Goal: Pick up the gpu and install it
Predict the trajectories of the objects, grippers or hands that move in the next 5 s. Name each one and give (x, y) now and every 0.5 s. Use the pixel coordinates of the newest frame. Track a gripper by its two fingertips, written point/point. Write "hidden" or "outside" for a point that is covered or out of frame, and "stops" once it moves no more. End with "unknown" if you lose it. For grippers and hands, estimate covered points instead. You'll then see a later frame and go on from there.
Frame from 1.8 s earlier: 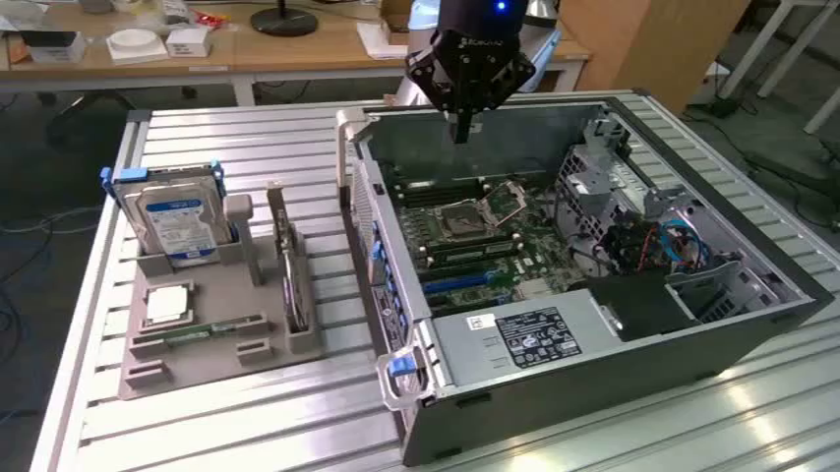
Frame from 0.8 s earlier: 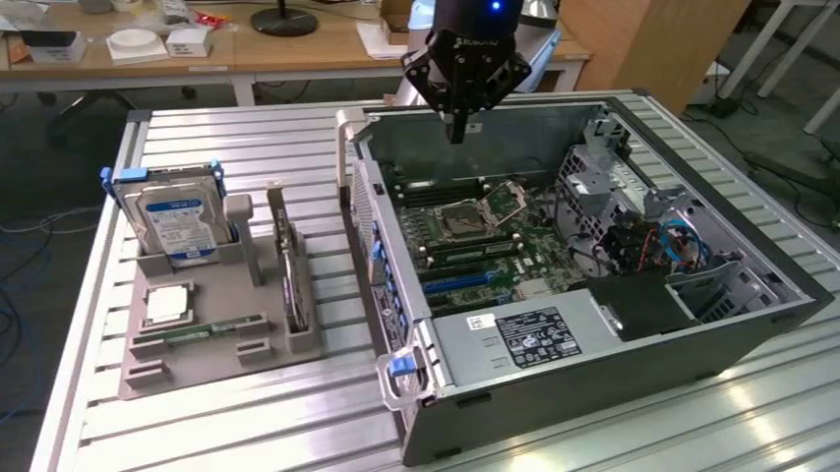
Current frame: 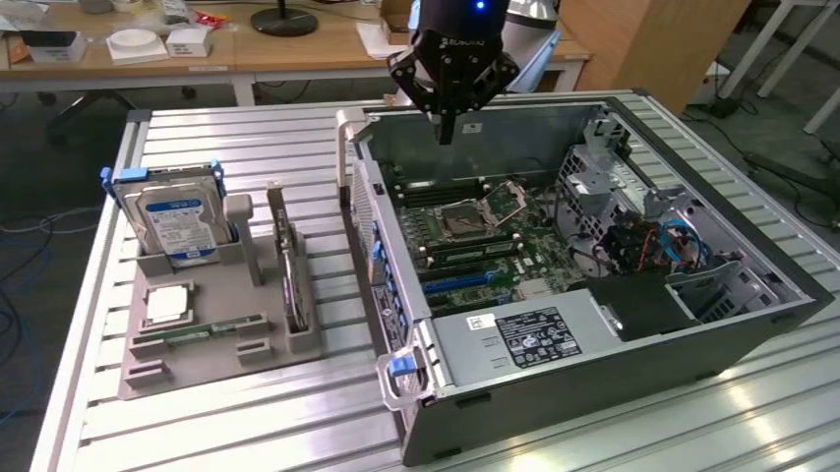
gripper: (442, 141)/(441, 141) (436, 142)/(436, 142) (431, 142)/(430, 142) (426, 143)/(426, 143) (422, 143)/(421, 143) (416, 144)/(416, 144) (410, 144)/(410, 144) (405, 144)/(405, 144) (400, 145)/(400, 145) (395, 145)/(395, 145) (389, 146)/(389, 146)

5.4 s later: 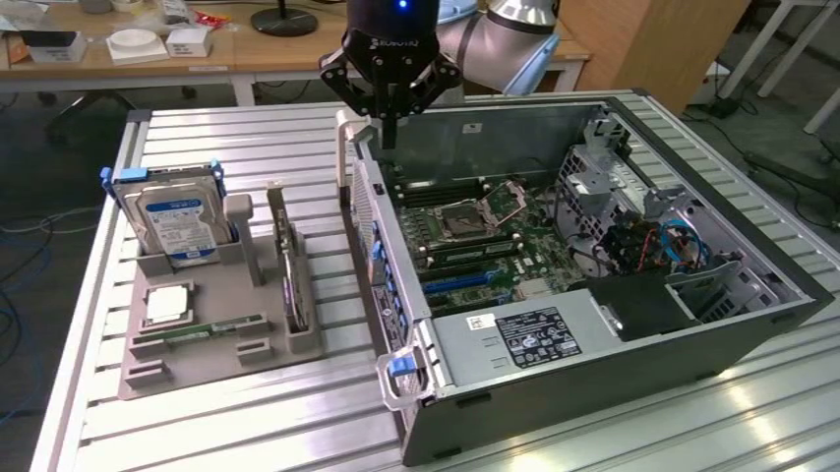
gripper: (385, 146)/(385, 146) (380, 147)/(380, 147) (375, 147)/(375, 147) (369, 148)/(369, 148) (364, 148)/(364, 148) (359, 149)/(359, 149) (354, 149)/(354, 149) (350, 150)/(349, 150) (344, 150)/(344, 150) (339, 150)/(339, 150) (332, 151)/(332, 151)

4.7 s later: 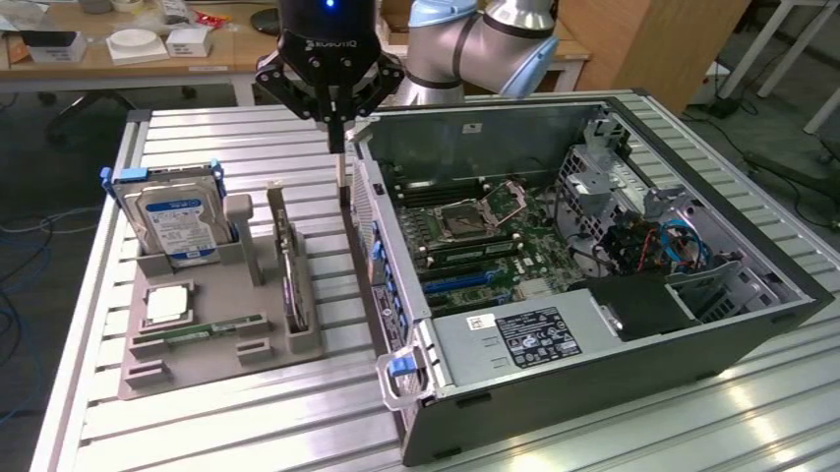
gripper: (336, 151)/(336, 151) (329, 151)/(329, 151) (323, 152)/(323, 152) (315, 153)/(315, 153) (307, 154)/(307, 154) (299, 154)/(299, 154) (291, 155)/(291, 155) (283, 156)/(282, 156) (274, 157)/(274, 157) (266, 157)/(266, 157) (266, 157)/(266, 157)

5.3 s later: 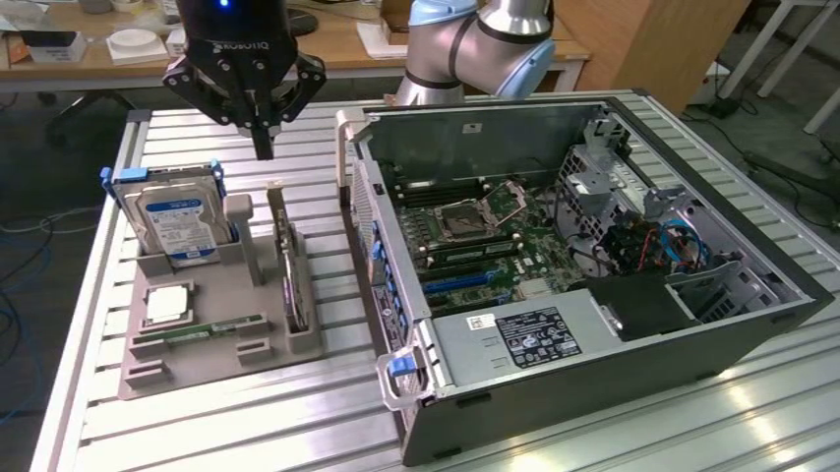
gripper: (266, 157)/(265, 157) (266, 157)/(265, 158) (277, 157)/(254, 158) (285, 155)/(245, 158) (291, 155)/(238, 158) (291, 158)/(239, 163) (292, 166)/(240, 171) (291, 174)/(240, 180) (292, 183)/(242, 190) (293, 191)/(243, 198) (294, 199)/(244, 207)

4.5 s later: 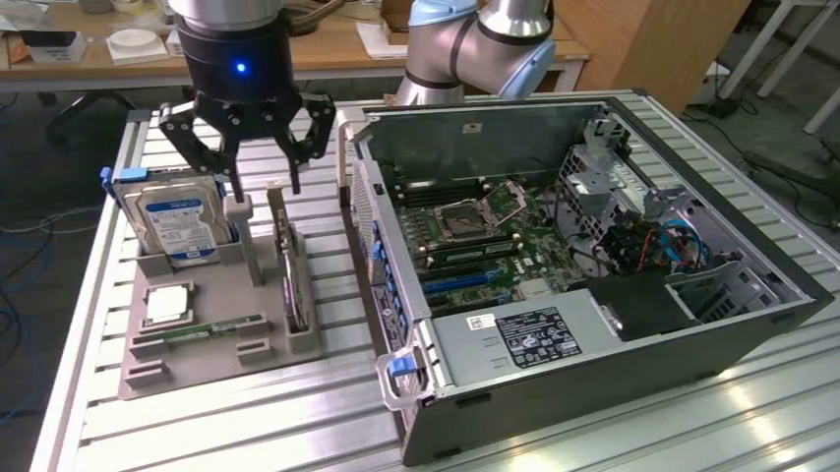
gripper: (293, 191)/(243, 198) (294, 199)/(244, 207) (295, 206)/(246, 214) (296, 212)/(248, 220) (298, 218)/(250, 226) (299, 224)/(252, 232) (300, 228)/(253, 236) (303, 231)/(257, 239) (305, 234)/(259, 242) (306, 237)/(260, 246) (308, 240)/(263, 249)

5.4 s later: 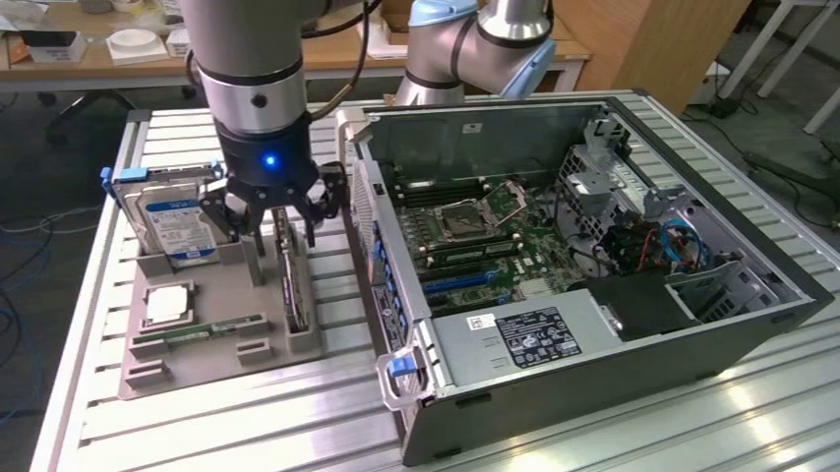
gripper: (308, 244)/(264, 252) (309, 249)/(265, 258) (310, 254)/(266, 263) (308, 259)/(265, 267) (309, 264)/(266, 271) (309, 267)/(267, 273) (310, 272)/(268, 277) (311, 276)/(269, 281) stops

